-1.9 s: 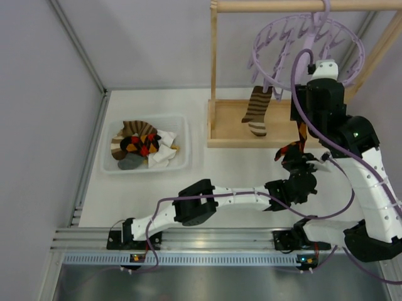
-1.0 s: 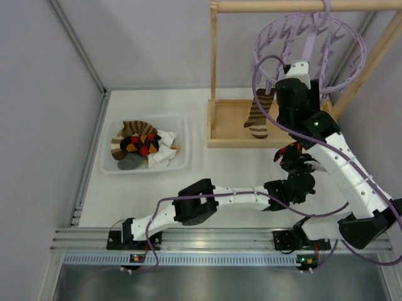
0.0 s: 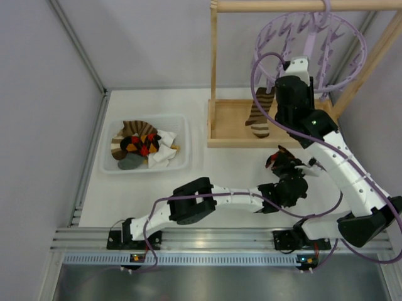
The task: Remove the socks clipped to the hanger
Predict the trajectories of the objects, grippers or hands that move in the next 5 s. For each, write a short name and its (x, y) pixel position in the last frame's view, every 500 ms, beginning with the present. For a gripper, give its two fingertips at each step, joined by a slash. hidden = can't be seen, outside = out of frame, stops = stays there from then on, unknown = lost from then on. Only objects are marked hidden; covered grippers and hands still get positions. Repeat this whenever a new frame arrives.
black, red and orange argyle sock: (280, 159) hidden hidden (171, 143) (173, 143) (174, 143) (174, 143) (173, 144) (171, 143) stops
brown striped sock: (260, 112) (259, 111) (258, 111) (253, 110) (255, 106) (249, 105) (251, 101) (248, 102) (249, 97) stops
robot's left gripper: (280, 153)/(281, 153) (240, 144)/(240, 144) (176, 120)/(176, 120) (168, 136)/(171, 136) (156, 137)/(179, 135) (162, 134)/(181, 132) (185, 129)/(190, 128) (169, 132)/(171, 131) (171, 127)/(181, 124) (211, 116)/(229, 120) (240, 117)/(259, 124)
robot's right gripper: (302, 96)/(310, 95) (293, 106)/(316, 106) (294, 121)/(320, 121) (292, 125)/(318, 125) (294, 128)/(320, 128) (294, 131)/(319, 131) (291, 131)/(316, 131) (291, 133)/(316, 133) (291, 133)/(316, 133) (297, 134)/(322, 135) (302, 139)/(328, 139)

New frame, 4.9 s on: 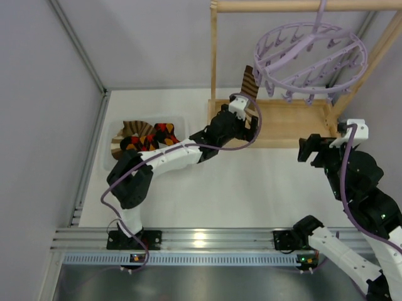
brown striped sock: (249, 95) (249, 94) (246, 92) (247, 101) (264, 127) (286, 141) (293, 145) (292, 146) stops
round purple clip hanger: (310, 60) (311, 60) (312, 60) (309, 61) (315, 61) (302, 58) (308, 56) (308, 56) (305, 57) (307, 56) (309, 56)
robot's left gripper: (239, 120)/(258, 128) (240, 107)/(260, 114) (246, 106)/(246, 106) (243, 116)/(243, 116) (257, 151)/(257, 151) (286, 159)/(286, 159) (290, 159)/(290, 159) stops
robot's right gripper: (301, 138)/(327, 138) (300, 142)/(330, 141) (293, 144)/(322, 141) (296, 145)/(324, 142) (308, 145)/(337, 143) (303, 117)/(336, 117) (300, 106)/(328, 107) (294, 103)/(317, 103) (294, 100)/(316, 100) (298, 101)/(319, 100) (299, 99)/(319, 98)

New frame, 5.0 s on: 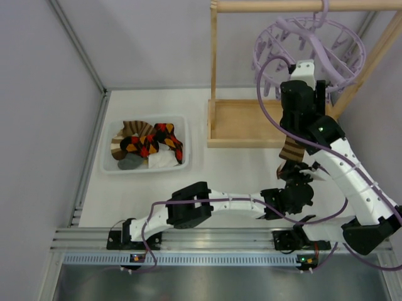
brown striped sock: (292, 149) (291, 150) (290, 152) (268, 173) (241, 155) hidden hidden (139, 149) (139, 146) (140, 144) (138, 143)
robot's left gripper: (291, 157)/(291, 157) (290, 158)/(290, 158) (290, 158)/(290, 158) (270, 164)/(270, 164) (235, 148)/(235, 148) (163, 118)/(163, 118) (128, 131)/(128, 131) (140, 148)/(140, 148) (124, 142)/(139, 133) (126, 141)/(148, 135) (114, 152)/(139, 151)
robot's right gripper: (299, 99)/(319, 98) (302, 97)/(317, 96) (305, 97)/(311, 96) (296, 97)/(313, 96) (284, 118)/(315, 116) (286, 132)/(315, 131) (288, 133)/(318, 132) (287, 137)/(317, 136) (289, 137)/(319, 136) (290, 146)/(319, 147) (298, 156)/(327, 156)

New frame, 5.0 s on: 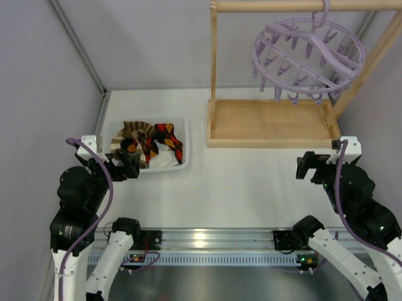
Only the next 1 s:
robot's right gripper: (299, 157)/(328, 157) (310, 162)/(341, 161) (306, 163)/(336, 161)

